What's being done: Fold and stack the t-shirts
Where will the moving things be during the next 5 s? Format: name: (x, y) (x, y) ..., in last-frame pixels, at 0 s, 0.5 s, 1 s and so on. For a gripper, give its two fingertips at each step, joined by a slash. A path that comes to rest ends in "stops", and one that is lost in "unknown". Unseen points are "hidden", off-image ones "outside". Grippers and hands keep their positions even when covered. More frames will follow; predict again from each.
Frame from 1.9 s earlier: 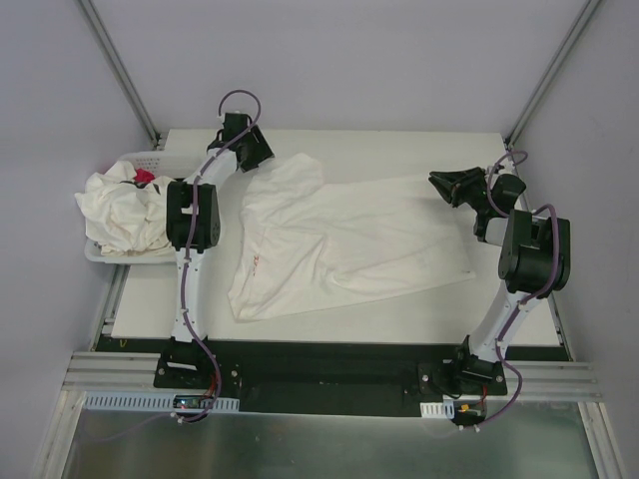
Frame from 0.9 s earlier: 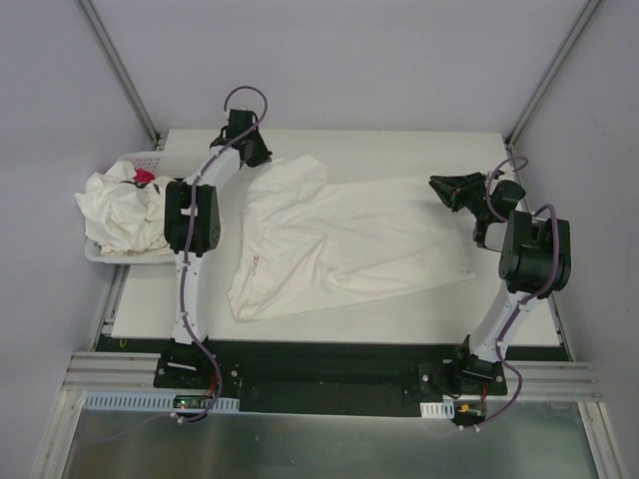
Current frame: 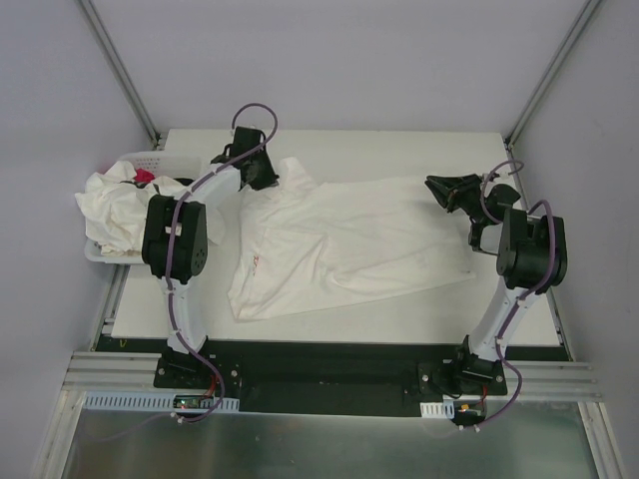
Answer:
robot's left gripper: (277, 183)/(278, 183) (304, 204)/(319, 201) (299, 200)/(322, 197) (274, 163)/(300, 160) (274, 188)/(297, 185) (281, 186)/(299, 183) (284, 193)/(300, 191) (292, 197)/(297, 196) (293, 196)/(294, 196) (292, 181)/(293, 181) (289, 168)/(290, 168)
robot's right gripper: (428, 176)/(427, 180) (426, 176)/(424, 179) (427, 171)/(425, 175) (427, 171)/(425, 175) (429, 171)/(427, 174) (431, 170)/(429, 173) (432, 170)/(431, 172) (432, 169)/(431, 172) (432, 170)/(431, 172) (431, 171)/(430, 174) (436, 154)/(435, 158)

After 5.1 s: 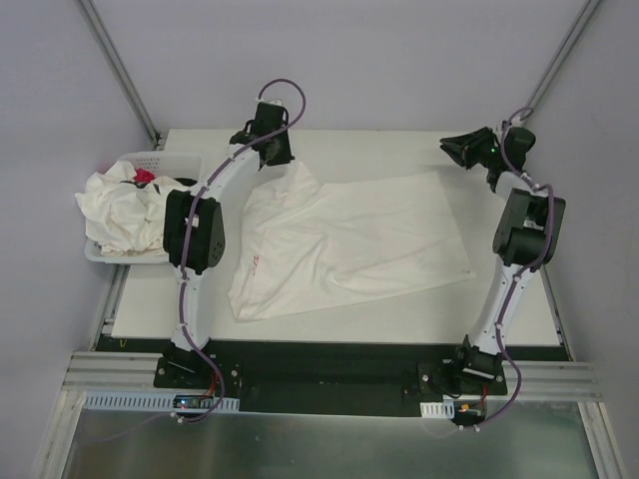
robot's left gripper: (286, 160)/(287, 160) (273, 144)/(274, 144) (272, 141)/(273, 141) (271, 134)/(272, 134) (271, 135)/(272, 135) (270, 141)/(271, 140) (268, 139)/(269, 139) (267, 141)/(268, 141) stops
robot's right gripper: (442, 141)/(442, 146) (460, 148)/(463, 154) (449, 173)/(452, 178) (439, 174)/(442, 179) (431, 172)/(432, 177) (431, 172)/(432, 176) (443, 171)/(444, 175) (440, 170)/(442, 174) (433, 169)/(434, 173) (433, 174)/(433, 174) (438, 174)/(438, 174)

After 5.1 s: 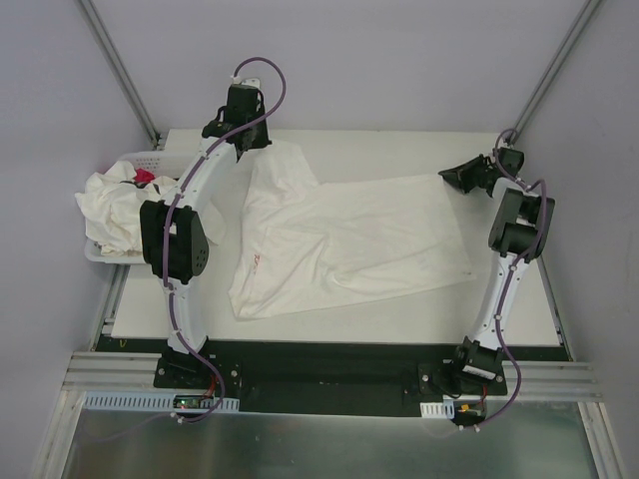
white t-shirt: (340, 237) (343, 237) (343, 237) (343, 235) (343, 235) (343, 237) (344, 240) (345, 245) (346, 249) (346, 255) (346, 257)
robot's left gripper: (262, 140)/(263, 140) (262, 137)/(263, 137) (261, 131)/(262, 131) (256, 127)/(257, 127) (253, 131)/(254, 131) (250, 141)/(252, 141) (245, 156)/(246, 156) (248, 174)/(250, 173) (248, 184)/(249, 184) (250, 203)/(251, 203) (249, 211)/(250, 211)
robot's right gripper: (441, 174)/(441, 174) (445, 176)/(445, 176) (446, 175)/(446, 175) (448, 172)/(448, 172) (451, 175)/(451, 175) (456, 174)/(456, 174) (459, 186)/(459, 186) (463, 192)/(463, 192) (468, 199)/(468, 199) (466, 206)/(466, 206) (467, 209)/(467, 209)

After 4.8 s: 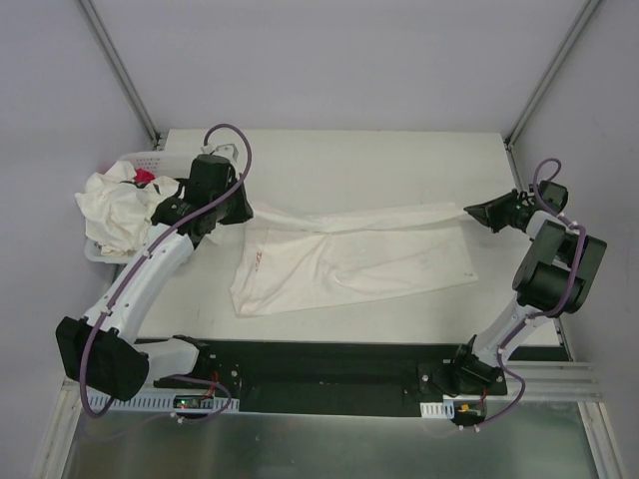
robot's left gripper: (250, 211)/(252, 211) (247, 220)/(248, 220) (251, 239)/(252, 239) (243, 258)/(261, 256) (243, 243)/(264, 240) (268, 227)/(287, 224) (283, 207)/(302, 205) (284, 207)/(303, 205) (286, 210)/(305, 208) (287, 222)/(305, 221) (286, 223)/(304, 221)
robot's right gripper: (467, 209)/(467, 209) (466, 213)/(466, 213) (463, 224)/(464, 225) (476, 234)/(477, 239) (474, 221)/(476, 226) (440, 218)/(442, 222) (429, 214)/(431, 218) (421, 229)/(423, 232) (421, 244)/(423, 247) (390, 227)/(393, 230) (363, 225)/(366, 228)

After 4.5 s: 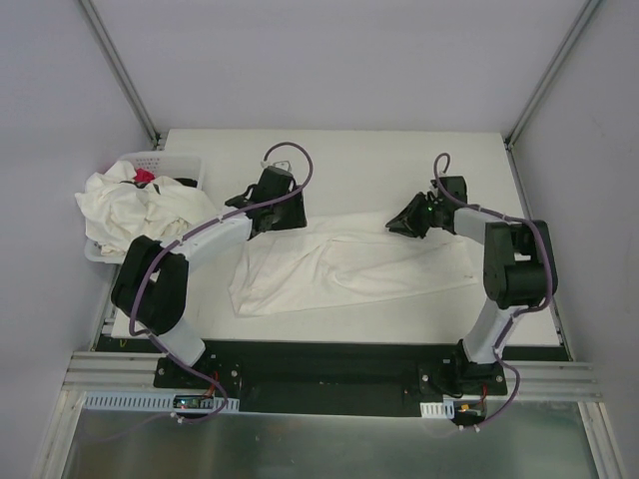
white t-shirt: (346, 257) (346, 258) (346, 259) (347, 264) (349, 271) stops
robot's left gripper: (287, 223)/(305, 221) (286, 223)/(304, 221) (286, 223)/(304, 222) (285, 224)/(303, 223) (282, 230)/(300, 229) (281, 236)/(298, 235) stops
robot's right gripper: (388, 226)/(390, 229) (363, 225)/(365, 228) (344, 233)/(346, 236) (345, 252)/(347, 254) (347, 257)/(349, 259) (338, 237)/(341, 240) (325, 238)/(328, 240) (318, 241)/(321, 243) (314, 260)/(317, 262) (328, 281)/(331, 282) (305, 261)/(310, 263)

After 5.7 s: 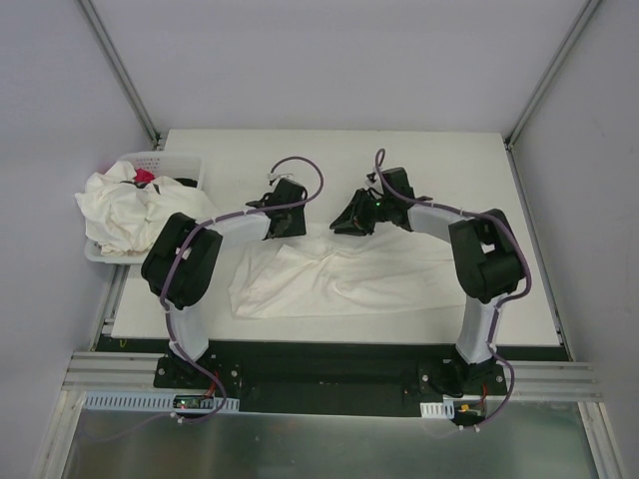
white t-shirt: (348, 269) (335, 252) (330, 250) stops
robot's left gripper: (283, 231)/(299, 230) (270, 201)/(285, 198) (266, 177)/(280, 174) (265, 175)/(281, 180) (270, 215)/(279, 222) (272, 218)/(282, 226) (276, 219)/(281, 224) (277, 219)/(286, 227) (280, 218)/(285, 223) (281, 224)/(282, 224) (281, 226)/(282, 226)
robot's right gripper: (331, 227)/(334, 231) (363, 203)/(366, 207) (372, 222)/(376, 226) stops

